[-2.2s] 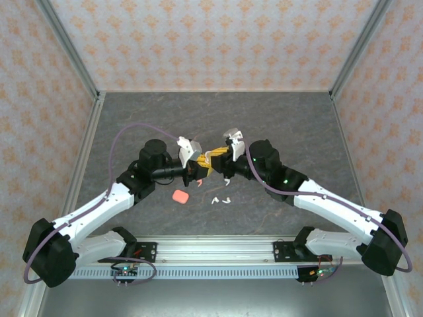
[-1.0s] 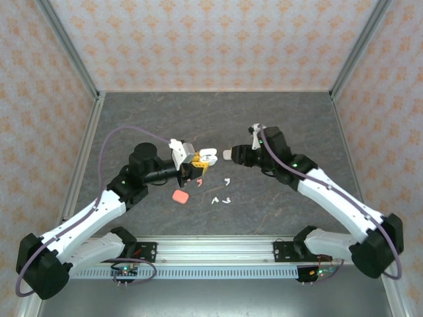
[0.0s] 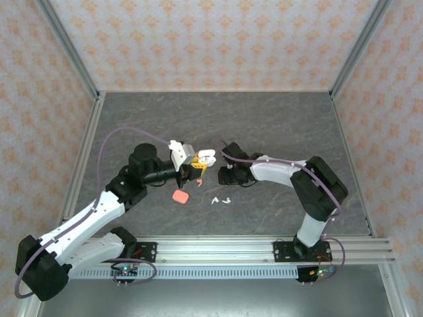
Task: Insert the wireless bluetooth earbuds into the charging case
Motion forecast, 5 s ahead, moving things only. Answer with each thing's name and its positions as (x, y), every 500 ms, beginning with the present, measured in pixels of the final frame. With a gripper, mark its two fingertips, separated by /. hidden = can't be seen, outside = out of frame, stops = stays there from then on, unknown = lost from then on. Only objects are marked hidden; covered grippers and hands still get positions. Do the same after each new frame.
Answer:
white charging case: (207, 157) (206, 157) (207, 157) (212, 154) (214, 151) (214, 151) (214, 151) (214, 151) stops
robot's left gripper: (205, 160)/(207, 164) (205, 160)/(207, 164) (205, 160)/(207, 164) (212, 156)/(214, 159) (214, 154)/(216, 157) stops
robot's right gripper: (222, 179)/(230, 179) (225, 179)/(229, 178) (228, 160)/(231, 159) (234, 144)/(237, 141) (223, 144)/(227, 140) (220, 144)/(223, 141) (220, 146)/(223, 143) (219, 150)/(222, 146) (218, 153)/(223, 147) (219, 141)/(233, 130) (212, 150)/(225, 141)

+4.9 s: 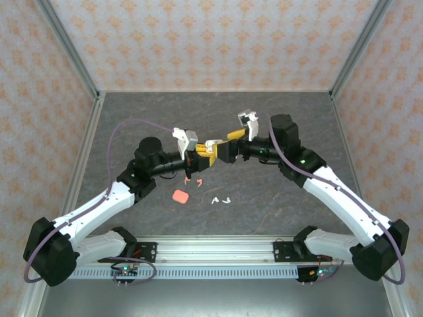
white charging case: (213, 148) (214, 148) (215, 151) (223, 162) (228, 172) (228, 176) stops
robot's left gripper: (214, 151)/(216, 154) (214, 151)/(216, 154) (214, 152)/(216, 155) (220, 156)/(222, 158) (228, 176)/(231, 176) (219, 173)/(232, 173) (170, 140)/(186, 136) (144, 150)/(160, 142) (144, 155)/(160, 146) stops
robot's right gripper: (214, 146)/(228, 137) (210, 153)/(219, 143) (216, 156)/(227, 145) (247, 140)/(272, 141) (255, 140)/(280, 143) (252, 145)/(278, 146) (219, 157)/(238, 146) (179, 157)/(190, 143) (177, 165)/(186, 152) (186, 170)/(191, 158) (190, 167)/(193, 160)

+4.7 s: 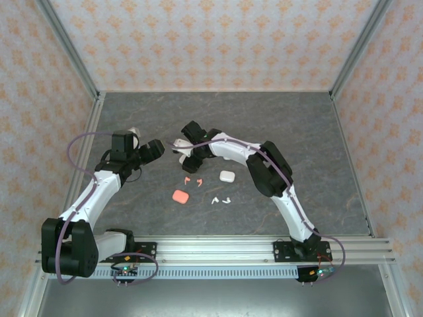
white charging case: (186, 158) (194, 159) (200, 148) hidden hidden hidden hidden hidden (209, 151) (207, 150) (197, 152)
robot's left gripper: (144, 155)/(160, 147) (149, 154)/(164, 146) (180, 148)/(190, 146) (194, 151)/(201, 151) (198, 151)/(200, 152) (199, 153)/(202, 153) (199, 150)/(201, 151) (208, 153)/(209, 156) (208, 153)/(210, 156) (205, 152)/(207, 155) (193, 153)/(195, 157)
robot's right gripper: (187, 169)/(192, 159) (197, 166)/(200, 159) (204, 155)/(208, 145) (203, 157)/(206, 147) (203, 157)/(207, 148) (202, 159)/(206, 149) (206, 159)/(216, 138) (214, 153)/(226, 138) (215, 147)/(228, 135) (223, 144)/(234, 134) (219, 186)/(227, 183)

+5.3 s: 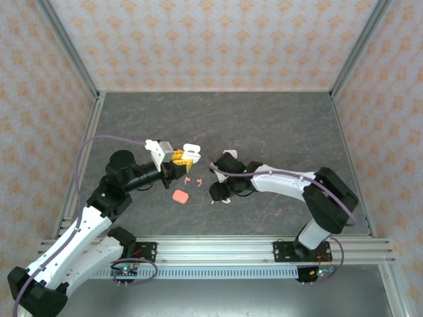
white charging case: (192, 153) (191, 154) (191, 154) (196, 156) (201, 158) (202, 160) (202, 159) (202, 157) (201, 154) (195, 147) (192, 145)
white earbud: (215, 200) hidden hidden hidden (212, 149) (200, 157) (198, 158) (198, 157) (198, 155) (191, 149) (188, 147)
robot's left gripper: (189, 156)/(192, 160) (189, 157)/(191, 160) (188, 157)/(191, 160) (191, 158)/(193, 161) (199, 160)/(201, 164) (200, 162)/(202, 166) (201, 163)/(203, 166) (202, 158)/(203, 162) (200, 157)/(201, 161) (193, 150)/(195, 154) (190, 148)/(193, 152)
robot's right gripper: (214, 195)/(221, 191) (213, 198)/(220, 195) (214, 199)/(218, 197) (220, 170)/(223, 168) (214, 147)/(217, 144) (202, 155)/(205, 151) (199, 159)/(202, 154) (197, 158)/(203, 146) (227, 143)/(239, 134) (229, 190)/(241, 188) (220, 193)/(232, 191)

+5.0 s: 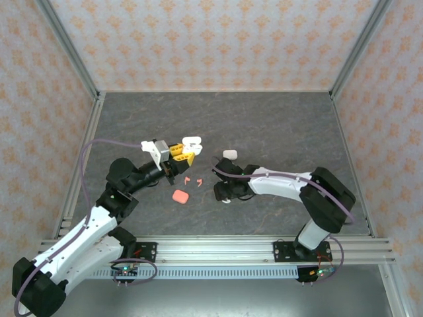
white charging case: (192, 145) (192, 146) (191, 146) (191, 146) (190, 147) (191, 148) (194, 146) (200, 147) (206, 148) stops
white earbud: (188, 147) (188, 148) (187, 148) (187, 148) (186, 149) (187, 149) (190, 147) (196, 147) (202, 148) stops
white earbud: (227, 201) hidden hidden hidden (230, 203) (230, 203) hidden hidden (211, 143) stops
robot's left gripper: (190, 148)/(193, 152) (190, 148)/(192, 152) (189, 149)/(192, 152) (189, 149)/(192, 153) (189, 150)/(192, 153) (189, 151)/(192, 154) (192, 149)/(194, 152) (204, 151)/(206, 154) (208, 152)/(209, 155) stops
robot's right gripper: (220, 193)/(232, 190) (221, 196)/(232, 193) (226, 202)/(237, 198) (226, 197)/(237, 195) (225, 199)/(234, 197) (228, 198)/(233, 197) (228, 171)/(233, 169) (224, 138)/(229, 135) (213, 139)/(218, 136) (214, 142)/(218, 138) (213, 143)/(218, 140)

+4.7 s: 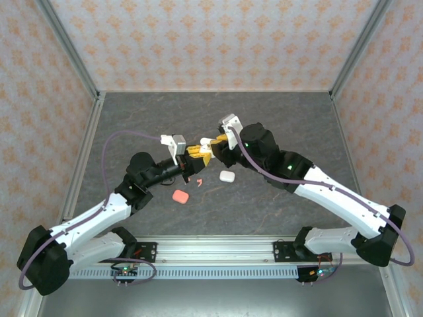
white charging case: (208, 148) (209, 147) (209, 146) (209, 145) (210, 145) (210, 146) (211, 146) (213, 149) (208, 148) (206, 154) (204, 155)
robot's left gripper: (208, 150)/(210, 153) (208, 150)/(210, 153) (208, 149)/(210, 152) (208, 148)/(210, 151) (208, 147)/(210, 150) (210, 149)/(211, 152) (211, 149)/(213, 152) (212, 150)/(214, 154) (208, 146)/(211, 147) (205, 155)/(208, 155) (200, 156)/(207, 155)
robot's right gripper: (213, 143)/(218, 139) (213, 144)/(218, 141) (212, 144)/(219, 141) (209, 144)/(220, 139) (224, 132)/(246, 124) (205, 149)/(221, 142) (204, 148)/(216, 139) (212, 153)/(225, 143) (237, 142)/(262, 140) (239, 146)/(263, 145) (239, 149)/(263, 148)

